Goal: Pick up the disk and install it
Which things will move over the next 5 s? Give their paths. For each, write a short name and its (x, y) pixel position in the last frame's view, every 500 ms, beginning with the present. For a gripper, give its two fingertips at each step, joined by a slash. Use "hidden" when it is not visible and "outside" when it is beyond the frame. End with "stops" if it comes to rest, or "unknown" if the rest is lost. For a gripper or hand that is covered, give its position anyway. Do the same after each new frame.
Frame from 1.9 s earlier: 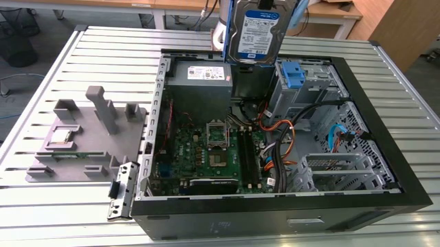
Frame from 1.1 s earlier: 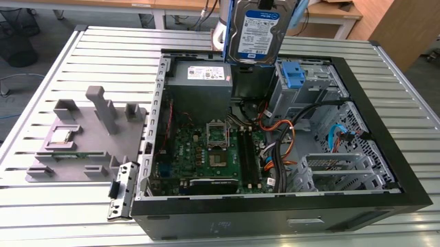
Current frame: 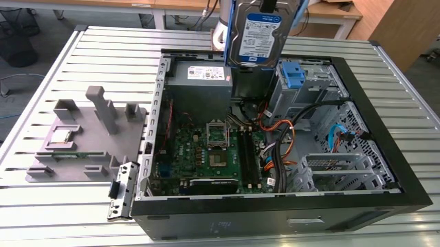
hard disk in blue caddy: (261, 32) (261, 34) (262, 35) (263, 36) (264, 37) (265, 39) (266, 39) (266, 40) (267, 41) stops
black two-finger gripper: (267, 12)/(267, 6) (268, 13)/(267, 8) (269, 15)/(269, 9) (270, 16)/(270, 10) (271, 17)/(270, 11) (272, 18)/(271, 13) (273, 19)/(272, 13) (274, 20)/(272, 14) (274, 21)/(273, 15) (275, 22)/(274, 16) (277, 24)/(275, 17)

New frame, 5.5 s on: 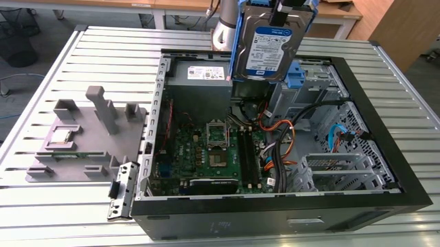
hard disk in blue caddy: (270, 45) (270, 46) (271, 48) (272, 50) (273, 52) (275, 55) (276, 58) (277, 61) (278, 65) (280, 69) (282, 73)
black two-finger gripper: (278, 25)/(276, 19) (279, 27)/(277, 21) (280, 29)/(278, 23) (281, 31)/(279, 25) (282, 34)/(281, 28) (284, 38)/(282, 31) (285, 41)/(283, 34) (287, 45)/(285, 37) (289, 49)/(287, 41) (291, 53)/(289, 45) (293, 57)/(291, 49)

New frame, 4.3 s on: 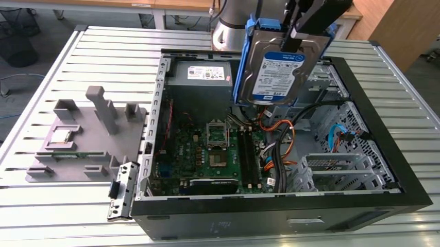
hard disk in blue caddy: (279, 67) (281, 71) (283, 75) (285, 79) (286, 83) (287, 87) (288, 91) (290, 96) (292, 100) (294, 105) (296, 109)
black two-finger gripper: (290, 51)/(288, 43) (292, 55)/(290, 47) (294, 60)/(292, 51) (296, 64)/(294, 55) (298, 68)/(296, 59) (300, 73)/(297, 63) (302, 77)/(299, 68) (304, 82)/(301, 73) (307, 87)/(303, 77) (309, 92)/(305, 82) (311, 98)/(307, 87)

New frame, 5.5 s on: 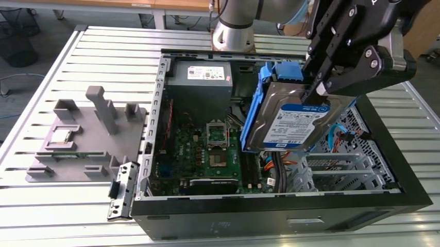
hard disk in blue caddy: (298, 113) (300, 117) (302, 119) (305, 120) (314, 120) (323, 121) (332, 121) (338, 122) (343, 122) (348, 123) (354, 123)
black two-finger gripper: (313, 104)/(310, 92) (315, 108)/(312, 96) (318, 111)/(314, 99) (321, 112)/(317, 100) (331, 112)/(327, 101) (342, 113)/(337, 101) (352, 113)/(347, 101) (359, 114)/(354, 102) (365, 115)/(360, 103) (371, 116)/(366, 104) (378, 117)/(372, 105)

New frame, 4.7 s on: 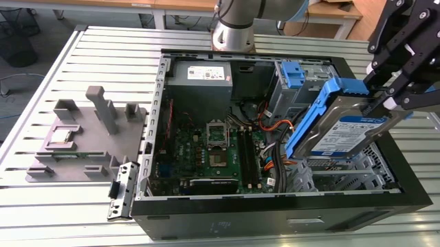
hard disk in blue caddy: (350, 123) (356, 124) (362, 125) (368, 126) (371, 127) (372, 128) (373, 130) stops
black two-finger gripper: (373, 116)/(368, 104) (381, 117)/(375, 105) (388, 118)/(382, 107) (395, 119)/(388, 108) (398, 121)/(391, 110) (399, 123)/(393, 111) (399, 124)/(393, 113) (399, 126)/(393, 115) stops

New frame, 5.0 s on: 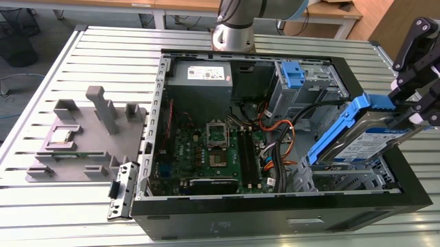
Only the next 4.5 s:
hard disk in blue caddy: (372, 133) (372, 133) (371, 134) (371, 134) (371, 135) (370, 135) (369, 136) (367, 139) (365, 141) (363, 143)
black two-finger gripper: (397, 128)/(390, 117) (397, 129)/(390, 117) (397, 129)/(390, 118) (397, 130)/(390, 118) (396, 131)/(389, 119) (395, 132)/(388, 120) (393, 133)/(387, 121) (391, 136)/(385, 124) (389, 138)/(383, 127) (387, 141)/(381, 129)

